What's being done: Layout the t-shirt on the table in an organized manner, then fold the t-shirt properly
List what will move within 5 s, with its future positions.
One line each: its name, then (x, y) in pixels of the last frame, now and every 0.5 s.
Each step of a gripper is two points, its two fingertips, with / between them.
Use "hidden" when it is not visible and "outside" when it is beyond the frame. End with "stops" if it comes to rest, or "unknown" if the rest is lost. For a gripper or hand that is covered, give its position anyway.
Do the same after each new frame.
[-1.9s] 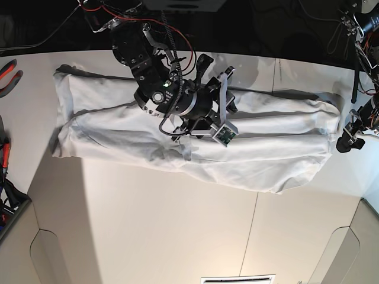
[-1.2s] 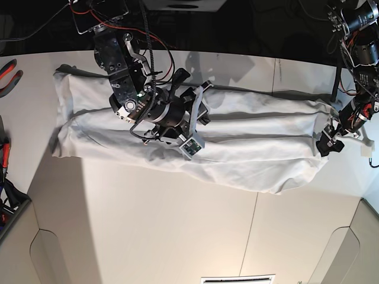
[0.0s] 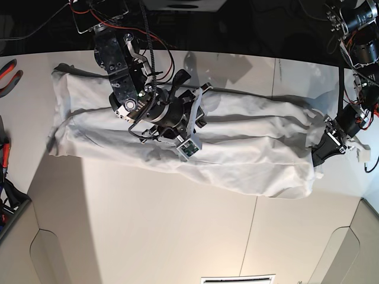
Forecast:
white t-shirt: (192, 132) (192, 133) (188, 133) (176, 137) (164, 138) (161, 136) (159, 133) stops
robot's left gripper: (309, 156)/(308, 157) (304, 159)/(303, 159) (287, 157)/(286, 157) (230, 160)/(229, 160) (178, 164)/(178, 164) (162, 152)/(161, 151) (157, 137)/(156, 136) (159, 120)/(158, 119) (161, 127)/(151, 122) (147, 147)/(138, 138) (153, 138)/(142, 126)
robot's right gripper: (201, 131)/(193, 137) (173, 171)/(173, 171) (106, 133)/(106, 133) (109, 124)/(109, 124) (110, 124)/(109, 124) (110, 124)/(109, 124) (101, 162)/(101, 162) (68, 160)/(68, 160) (76, 126)/(76, 126) (75, 133)/(75, 133) (75, 133)/(75, 133)

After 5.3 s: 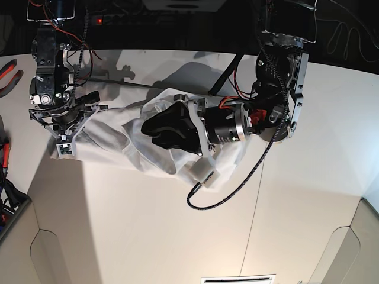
white t-shirt: (158, 131) (158, 131) (157, 131) (152, 128) (142, 125) (134, 123) stops
robot's left gripper: (160, 135)/(148, 123) (214, 165)/(211, 163) (263, 145)/(262, 145) (178, 135)/(178, 135) (131, 125)/(131, 124) (150, 131)/(149, 130) (189, 132)/(189, 131) (202, 129)/(201, 129) (202, 123)/(201, 122) (205, 122)/(204, 122) (205, 122)/(204, 122)
robot's right gripper: (75, 132)/(75, 133) (75, 133)/(75, 133) (75, 133)/(75, 133) (75, 133)/(75, 133) (75, 133)/(75, 133) (75, 131)/(75, 131) (70, 159)/(69, 159) (145, 164)/(144, 164) (152, 132)/(151, 132) (121, 140)/(121, 141) (82, 172)/(82, 172)

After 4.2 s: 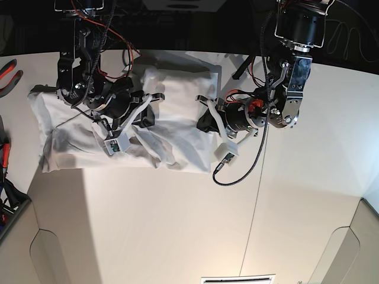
robot's right gripper: (146, 128)/(146, 128) (99, 150)/(98, 150) (131, 181)/(130, 181) (142, 165)/(142, 165) (96, 177)/(95, 177) (127, 177)/(127, 177) (173, 97)/(173, 97) (154, 87)/(153, 87) (66, 128)/(66, 128) (153, 109)/(153, 109) (142, 86)/(141, 86)

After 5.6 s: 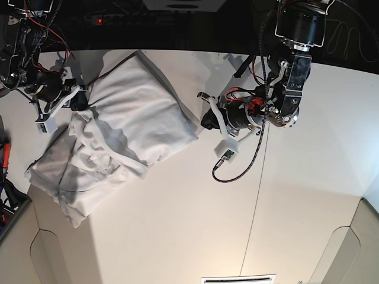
white t-shirt: (113, 136) (113, 137) (113, 138) (121, 142) (128, 145) (133, 146) (145, 149) (158, 153) (178, 157) (196, 161) (200, 163)
robot's left gripper: (207, 121)/(206, 120) (173, 141)/(173, 140) (152, 97)/(151, 96) (173, 92)/(172, 92) (186, 94)/(186, 94) (194, 102)/(194, 101) (198, 106)/(197, 106) (227, 117)/(227, 117) (245, 119)/(244, 118) (272, 124)/(271, 124) (272, 124)/(272, 124)
robot's right gripper: (81, 111)/(80, 111) (84, 111)/(83, 111) (90, 111)/(90, 111) (76, 137)/(76, 137) (72, 154)/(71, 154) (121, 142)/(121, 142) (170, 121)/(170, 121) (100, 127)/(99, 127) (66, 148)/(66, 148) (53, 158)/(46, 156) (99, 186)/(85, 182)

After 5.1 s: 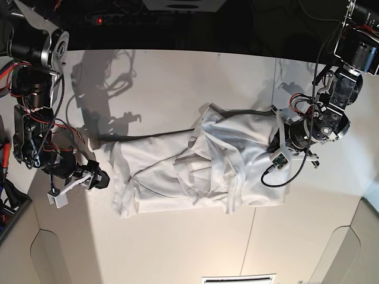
white t-shirt: (200, 163) (201, 164) (200, 164) (186, 156) (172, 149) (172, 149) (173, 144) (173, 141) (174, 139) (175, 137) (177, 137)
robot's left gripper: (272, 124)/(272, 124) (269, 125)/(269, 124) (268, 125)/(268, 124) (256, 124)/(256, 124) (198, 115)/(197, 114) (190, 121)/(189, 121) (212, 155)/(212, 154) (210, 159)/(210, 159) (183, 179)/(183, 178) (174, 189)/(174, 188) (183, 172)/(183, 172)
robot's right gripper: (102, 187)/(89, 181) (131, 184)/(118, 176) (127, 186)/(125, 185) (107, 170)/(105, 170) (131, 181)/(129, 181) (183, 170)/(181, 170) (185, 159)/(182, 160) (198, 135)/(195, 136) (195, 136)/(193, 137) (197, 142)/(194, 143) (201, 142)/(199, 144)

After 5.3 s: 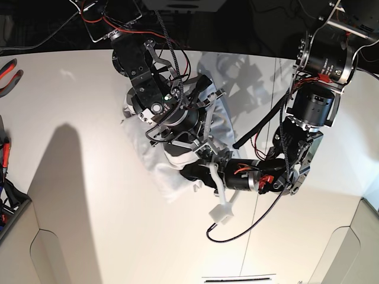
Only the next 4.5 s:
white t-shirt: (178, 137) (185, 135) (190, 134) (191, 134) (191, 134) (189, 134) (192, 134) (195, 134) (198, 134) (198, 136)
robot's left gripper: (189, 162)/(188, 162) (194, 177)/(194, 177) (213, 205)/(213, 205) (253, 213)/(253, 213) (236, 189)/(236, 188) (208, 140)/(208, 140) (177, 139)/(176, 138) (183, 131)/(183, 130) (227, 119)/(226, 119) (245, 129)/(245, 129)
robot's right gripper: (205, 137)/(203, 138) (214, 140)/(208, 144) (245, 112)/(234, 124) (227, 167)/(227, 167) (178, 193)/(178, 193) (189, 183)/(189, 183) (187, 176)/(187, 176) (182, 175)/(182, 175) (178, 173)/(178, 173) (173, 173)/(173, 173)

